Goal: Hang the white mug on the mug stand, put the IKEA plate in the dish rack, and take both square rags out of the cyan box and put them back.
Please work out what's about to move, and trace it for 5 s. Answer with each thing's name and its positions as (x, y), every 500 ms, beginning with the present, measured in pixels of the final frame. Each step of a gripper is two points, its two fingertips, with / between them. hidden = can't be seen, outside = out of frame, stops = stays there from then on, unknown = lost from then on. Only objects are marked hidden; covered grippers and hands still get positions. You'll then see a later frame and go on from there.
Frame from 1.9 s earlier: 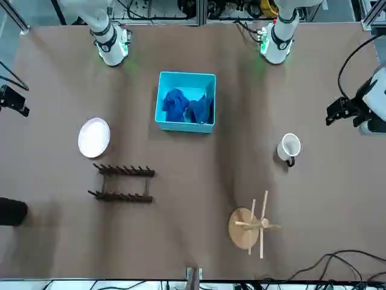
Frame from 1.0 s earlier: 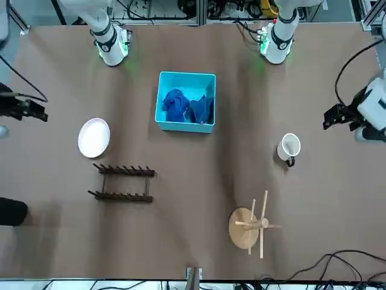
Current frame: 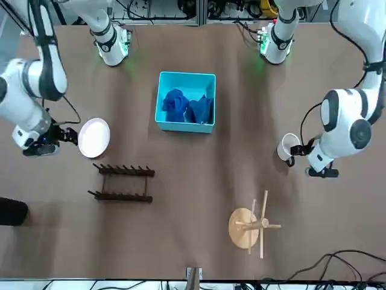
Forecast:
white mug: (289, 148) (290, 154) (291, 161) (291, 169) (288, 184) (284, 200) (280, 205) (277, 207) (276, 210) (274, 219) (267, 228)
white round plate: (94, 138) (94, 138) (94, 138) (94, 138) (93, 138) (93, 138) (85, 140) (79, 143) (84, 146) (84, 151) (78, 162)
left gripper: (77, 144)/(63, 141) (80, 143)/(70, 141) (83, 142)/(76, 140) (84, 141)/(81, 140) (82, 142)/(79, 140) (79, 143)/(77, 141) (68, 144)/(66, 143) (62, 146)/(60, 144) (67, 146)/(65, 144) (75, 146)/(73, 144) (77, 153)/(75, 152)
right gripper: (292, 153)/(306, 155) (294, 156)/(305, 158) (296, 159)/(303, 161) (297, 165)/(301, 166) (291, 178)/(295, 180) (286, 192)/(289, 193) (281, 196)/(285, 198) (277, 198)/(280, 200) (276, 202)/(279, 204) (271, 209)/(281, 215) (274, 204)/(294, 221)

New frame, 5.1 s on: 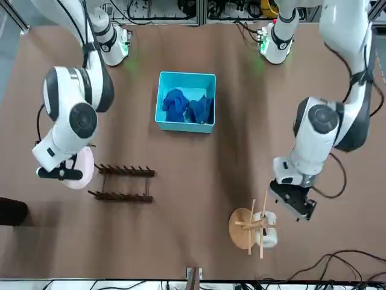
white round plate: (76, 165) (80, 176) (83, 178) (86, 179) (89, 179) (93, 178) stops
blue square rag: (200, 110) (200, 110) (200, 110) (200, 110) (200, 110) (200, 110) (200, 110) (207, 113) (226, 118) (264, 132) (286, 144)
left gripper: (76, 156)/(74, 155) (80, 167)/(78, 166) (84, 170)/(82, 169) (86, 171)/(84, 170) (89, 171)/(87, 170) (92, 171)/(90, 170) (95, 171)/(90, 169) (101, 172)/(87, 168) (107, 171)/(87, 166) (125, 162)/(106, 155) (164, 120)/(148, 120)
right gripper: (276, 202)/(298, 221) (281, 166)/(304, 185) (246, 129)/(264, 142) (207, 111)/(221, 120) (193, 111)/(204, 119) (195, 112)/(203, 118) (198, 114)/(201, 116) (206, 113)/(209, 115) (227, 115)/(230, 116) (268, 131)/(271, 132) (290, 147)/(293, 148)

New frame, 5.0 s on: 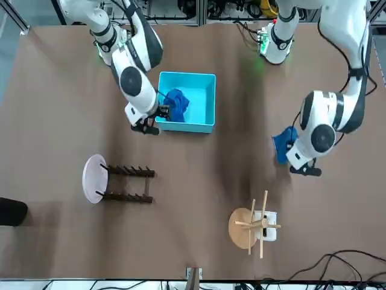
blue square rag: (176, 106) (176, 106) (176, 106) (173, 107) (170, 108) (161, 110) (128, 119) (113, 130) (119, 138) (101, 141) (80, 141)
blue square rag: (286, 144) (306, 149) (325, 150) (310, 155) (286, 160) (274, 162) (306, 149) (334, 140) (319, 141) (283, 143) (287, 145)
left gripper: (164, 120)/(148, 120) (176, 104)/(162, 106) (178, 102)/(170, 103) (174, 102)/(169, 103) (169, 103)/(165, 103) (158, 104)/(155, 104) (124, 110)/(121, 110) (109, 120)/(106, 120) (114, 127)/(112, 127) (92, 135)/(90, 135) (70, 133)/(68, 133)
right gripper: (290, 147)/(293, 148) (313, 149)/(316, 151) (334, 147)/(337, 149) (316, 151)/(319, 153) (289, 157)/(292, 158) (274, 160)/(277, 161) (310, 148)/(313, 149) (342, 136)/(345, 137) (326, 143)/(329, 144) (289, 147)/(292, 148) (293, 141)/(296, 143)

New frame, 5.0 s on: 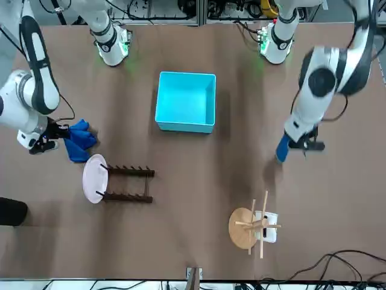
blue square rag: (80, 141) (83, 142) (97, 142) (115, 141) (114, 129) (112, 121) (145, 105) (172, 91) (169, 100) (173, 106) (173, 105)
blue square rag: (287, 145) (258, 116) (228, 97) (203, 89) (200, 104) (199, 110) stops
left gripper: (70, 133)/(68, 133) (83, 137)/(80, 137) (104, 138)/(101, 138) (122, 134)/(119, 134) (109, 123)/(107, 123) (109, 109)/(106, 109) (147, 90)/(144, 90) (176, 77)/(173, 77) (174, 86)/(171, 86) (177, 92)/(163, 91) (132, 122)/(113, 118)
right gripper: (293, 141)/(296, 143) (261, 108)/(264, 108) (229, 88)/(232, 88) (204, 83)/(207, 84) (200, 101)/(203, 102) (196, 106)/(209, 111) (214, 119)/(235, 124) (261, 129)/(286, 134) (317, 124)/(344, 126) (327, 122)/(355, 123) (327, 122)/(354, 123)

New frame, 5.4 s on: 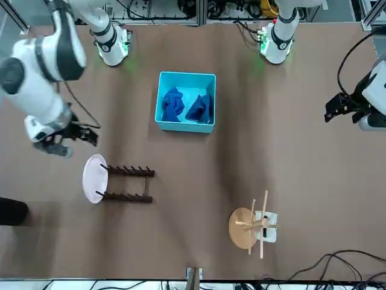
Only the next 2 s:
left gripper: (95, 145)/(72, 139) (43, 133)/(17, 132) (32, 127)/(5, 127) (31, 123)/(4, 123) (20, 118)/(0, 114)

